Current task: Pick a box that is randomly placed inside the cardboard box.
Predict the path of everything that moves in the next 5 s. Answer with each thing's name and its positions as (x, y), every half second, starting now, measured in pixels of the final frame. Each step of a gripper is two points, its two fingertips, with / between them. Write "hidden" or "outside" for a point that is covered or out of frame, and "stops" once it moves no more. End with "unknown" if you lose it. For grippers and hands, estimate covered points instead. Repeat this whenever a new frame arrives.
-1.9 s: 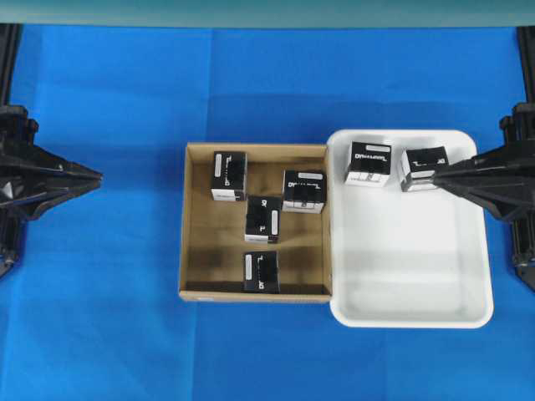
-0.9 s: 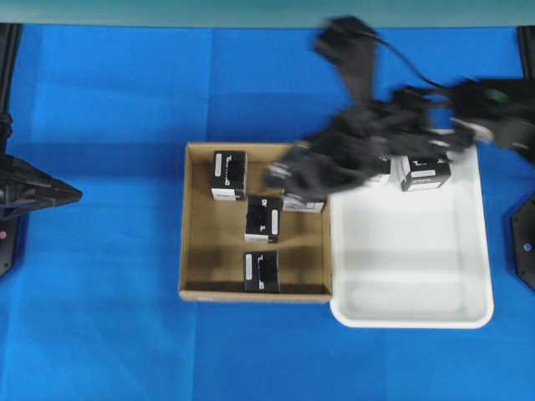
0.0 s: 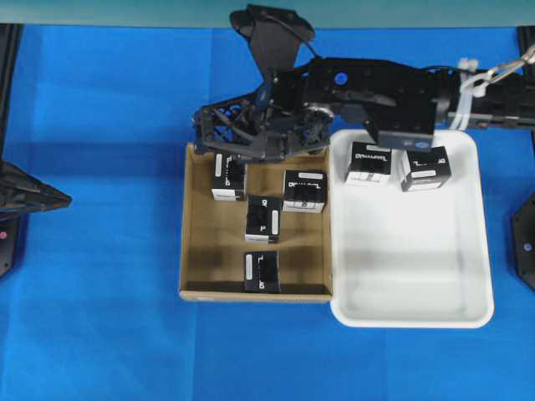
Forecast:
small black Dynamixel box: (229, 175) (229, 175) (229, 175) (229, 175) (229, 175) (227, 174) (239, 161) (290, 154) (356, 185) (389, 204) (383, 213)
left gripper: (71, 198)/(70, 202) (70, 198)/(69, 202) (70, 198)/(69, 202) (70, 198)/(69, 202) (70, 199)/(69, 203) (68, 200)/(67, 205) (63, 202)/(62, 206) (57, 202)/(56, 206) stops
right gripper: (203, 150)/(266, 156) (201, 160)/(261, 165) (201, 169)/(258, 171) (202, 170)/(255, 172) (209, 174)/(249, 175) (210, 173)/(245, 174) (219, 157)/(259, 159) (267, 149)/(314, 151) (332, 181)/(379, 181) (366, 202)/(411, 199) (362, 212)/(404, 209)

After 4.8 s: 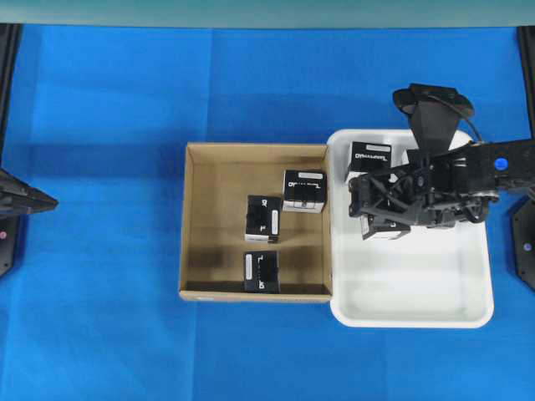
small black Dynamixel box: (385, 214) (378, 213) (371, 211) stops
left gripper: (58, 201)/(57, 206) (58, 201)/(57, 206) (58, 201)/(57, 206) (58, 201)/(57, 205) (58, 201)/(57, 205) (58, 199)/(57, 203) (56, 190)/(55, 195) (54, 181)/(53, 188) (50, 182)/(49, 188) (45, 178)/(44, 185) (41, 174)/(40, 182)
right gripper: (364, 212)/(406, 209) (358, 210)/(399, 209) (352, 208)/(391, 208) (348, 204)/(386, 209) (345, 195)/(385, 212) (350, 185)/(389, 214) (386, 165)/(412, 209) (421, 146)/(435, 204) (436, 145)/(445, 211) (439, 152)/(449, 217) (447, 153)/(457, 217)

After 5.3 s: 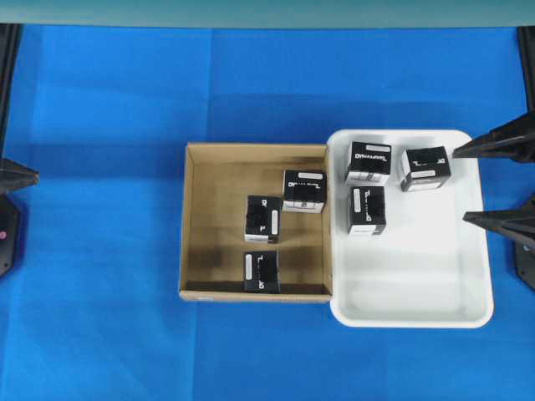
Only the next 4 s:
right gripper: (452, 154)/(462, 216) (452, 160)/(465, 225) (452, 167)/(466, 232) (461, 164)/(474, 229) (465, 162)/(478, 228) (467, 161)/(481, 227) stops

